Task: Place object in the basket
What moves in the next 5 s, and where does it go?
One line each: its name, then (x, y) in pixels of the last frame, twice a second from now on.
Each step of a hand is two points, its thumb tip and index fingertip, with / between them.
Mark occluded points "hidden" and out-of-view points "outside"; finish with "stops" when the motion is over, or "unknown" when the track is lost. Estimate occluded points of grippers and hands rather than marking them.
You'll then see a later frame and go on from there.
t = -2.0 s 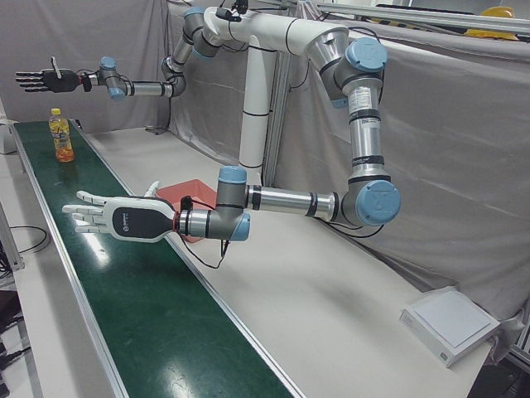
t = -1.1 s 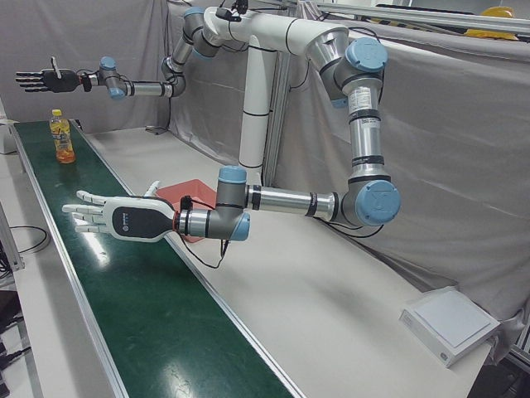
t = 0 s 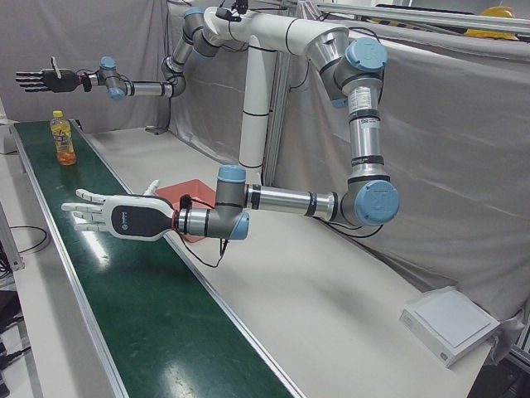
right robot hand: (157, 181)/(77, 192) (157, 181)/(77, 192) (157, 180)/(77, 191) (157, 180)/(77, 191) (157, 180)/(77, 190) (157, 179)/(77, 190) (157, 179)/(77, 189) (157, 179)/(77, 189) (157, 176)/(78, 186) (159, 173)/(79, 182) (160, 171)/(81, 180)

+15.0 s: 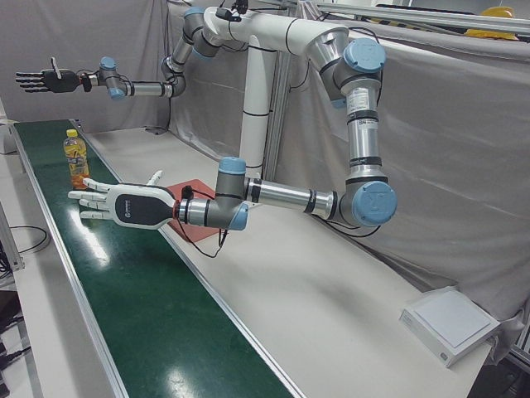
orange drink bottle with yellow cap: (77, 161) (78, 162) (78, 163) (79, 164) (79, 165) (80, 166) (80, 166) (80, 167) stops

